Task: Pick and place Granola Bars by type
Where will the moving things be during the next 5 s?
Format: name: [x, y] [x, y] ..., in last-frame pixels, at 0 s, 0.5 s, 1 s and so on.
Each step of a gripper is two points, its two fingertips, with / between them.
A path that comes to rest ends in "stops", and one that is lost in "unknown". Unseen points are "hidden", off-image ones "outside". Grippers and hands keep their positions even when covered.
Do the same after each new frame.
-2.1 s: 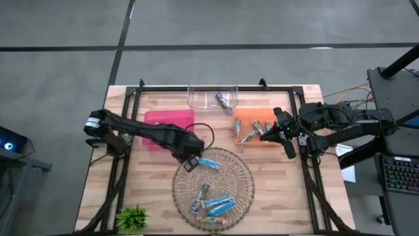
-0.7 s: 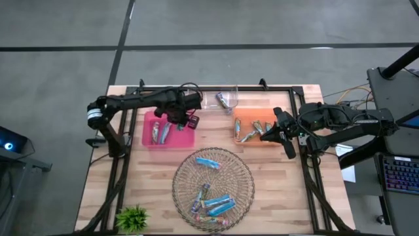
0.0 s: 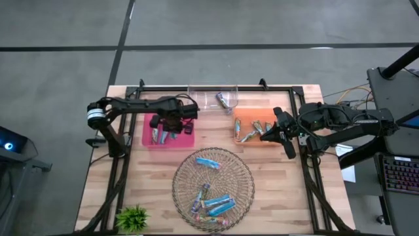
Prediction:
blue granola bar: [173, 129] [174, 131] [175, 132] [177, 132] [181, 134] stops
robot's left gripper: [172, 131]/[174, 132] [175, 135]/[177, 135] [176, 134]/[178, 135] [176, 134]/[178, 135] [176, 134]/[180, 135] [176, 134]/[180, 135] [177, 135]/[179, 136] [179, 135]/[179, 135] [187, 123]/[187, 123] [192, 109]/[192, 109] [197, 109]/[197, 109]

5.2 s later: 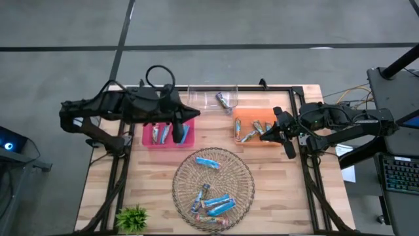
robot's left gripper: [199, 112]/[199, 112] [196, 110]/[196, 110] [190, 110]/[190, 110] [189, 112]/[189, 112] [177, 117]/[177, 117] [165, 122]/[165, 122] [162, 122]/[162, 122] stops
robot's right gripper: [259, 139]/[259, 139] [255, 139]/[255, 139] [248, 149]/[248, 149] [241, 164]/[241, 164] [240, 174]/[240, 174] [236, 180]/[236, 180] [228, 198]/[228, 198] [227, 208]/[227, 208] [231, 211]/[231, 211] [231, 211]/[228, 202] [230, 212]/[227, 201]

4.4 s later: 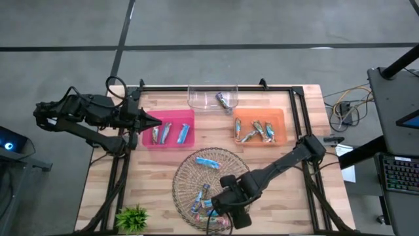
blue granola bar: [221, 208] [221, 208] [221, 208] [221, 208] [221, 208] [222, 207] [222, 207] [221, 210] [213, 216] [208, 210] [207, 190]
robot's right gripper: [231, 212]/[229, 204] [230, 211]/[227, 201] [229, 212]/[226, 202] [230, 213]/[227, 204] [232, 212]/[229, 204] [232, 210]/[230, 204] [231, 208]/[231, 206] [231, 212]/[230, 210] [224, 215]/[223, 213] [219, 210]/[219, 208] [219, 194]/[219, 192]

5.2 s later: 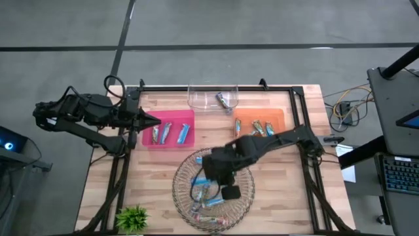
blue granola bar: [206, 182] [208, 143] [215, 104] [221, 80] [219, 72] [213, 73] [209, 78] [208, 82] [209, 87] [208, 93] [209, 94]
robot's left gripper: [161, 122]/[161, 122] [159, 121]/[159, 121] [159, 119]/[159, 119] [159, 116]/[159, 116] [160, 114]/[160, 114] stops
robot's right gripper: [219, 183]/[218, 181] [218, 150]/[218, 147] [226, 110]/[226, 108] [231, 90]/[231, 88] [226, 80]/[227, 78] [220, 82]/[221, 80] [212, 86]/[213, 85] [210, 90]/[212, 90] [208, 94]/[210, 94] [208, 98]/[210, 98] [209, 101]/[210, 101]

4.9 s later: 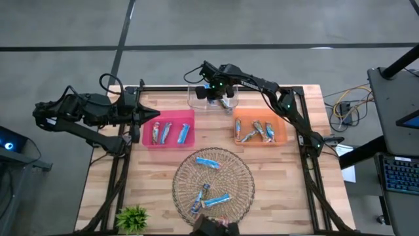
blue granola bar: [209, 94] [209, 95] [208, 95] [207, 97] [207, 102] stops
robot's right gripper: [208, 101]/[210, 100] [208, 101]/[210, 101] [208, 101]/[210, 101] [206, 101]/[209, 101] [204, 101]/[210, 101] [206, 102]/[207, 102] [206, 100]/[206, 100] [208, 85]/[208, 85] [215, 73]/[215, 73] [227, 76]/[227, 76] [247, 93]/[247, 93]

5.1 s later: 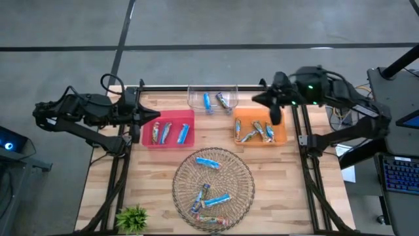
robot's left gripper: [161, 114]/[161, 114] [176, 118]/[176, 118] [186, 119]/[187, 124] [196, 125]/[198, 136] [202, 136]/[203, 148] [207, 142]/[206, 153] [208, 150]/[206, 160] [206, 154]/[204, 164] [203, 157]/[201, 166] [202, 157]/[201, 166] [202, 162]/[201, 172]
robot's right gripper: [251, 98]/[251, 98] [263, 113]/[263, 113] [263, 114]/[263, 114] [263, 116]/[263, 116] [264, 117]/[264, 117] [264, 118]/[264, 118] [264, 118]/[264, 118] [263, 118]/[263, 118] [261, 122]/[261, 122] stops

